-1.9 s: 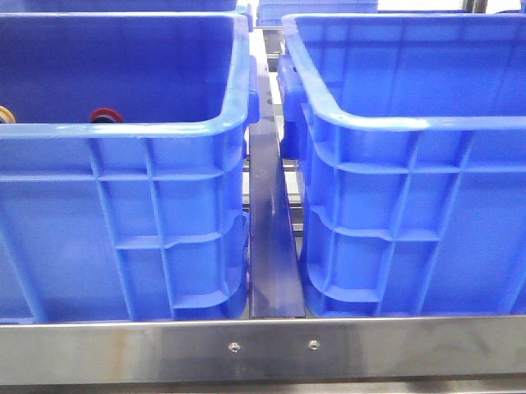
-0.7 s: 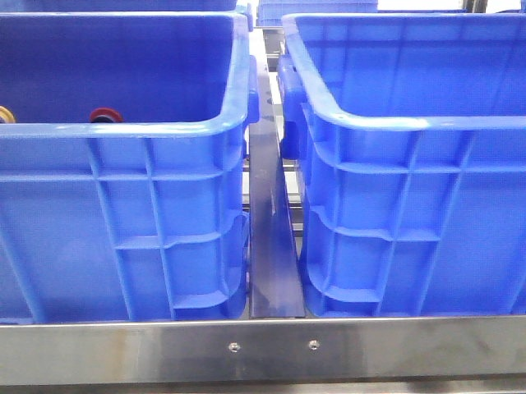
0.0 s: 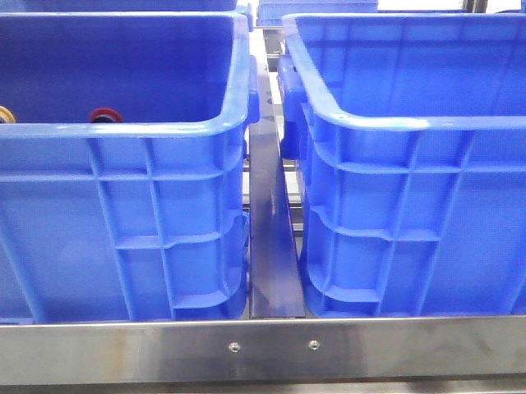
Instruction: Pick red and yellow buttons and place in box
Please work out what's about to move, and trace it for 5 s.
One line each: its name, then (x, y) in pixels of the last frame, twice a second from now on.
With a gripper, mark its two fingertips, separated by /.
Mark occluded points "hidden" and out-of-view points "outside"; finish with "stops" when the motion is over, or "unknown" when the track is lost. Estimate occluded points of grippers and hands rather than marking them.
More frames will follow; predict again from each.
red push button: (106, 121) (106, 121) (106, 121) (107, 121) (109, 121) (99, 45) hidden hidden hidden hidden hidden
left gripper: outside outside (19, 80)/(66, 80) (55, 125)/(116, 125) (74, 141)/(107, 140) (69, 69)/(96, 67) outside outside outside outside outside

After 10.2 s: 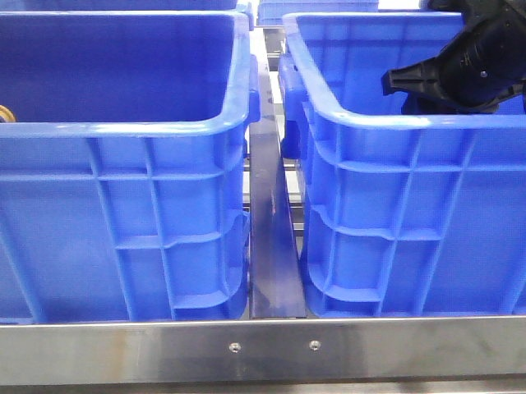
yellow push button: (4, 118) (4, 118) (4, 118) (4, 118) (4, 118) (4, 118) (4, 118) (4, 118) (4, 115) (2, 99) (1, 83)
right gripper: (416, 134)/(445, 137) (398, 143)/(464, 148) (438, 30)/(510, 33) outside outside outside outside outside outside outside outside

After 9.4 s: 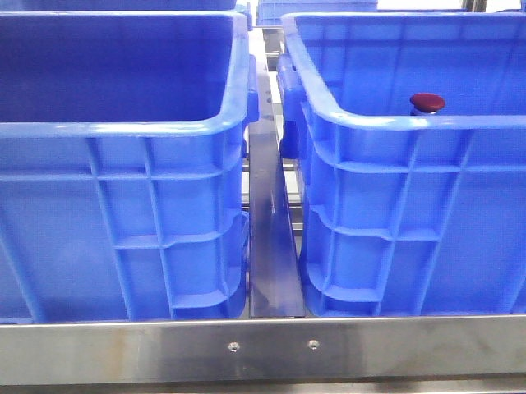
right gripper: outside outside outside outside (509, 127)/(524, 131) (503, 133)/(524, 138) (498, 138)/(524, 143) outside outside outside outside

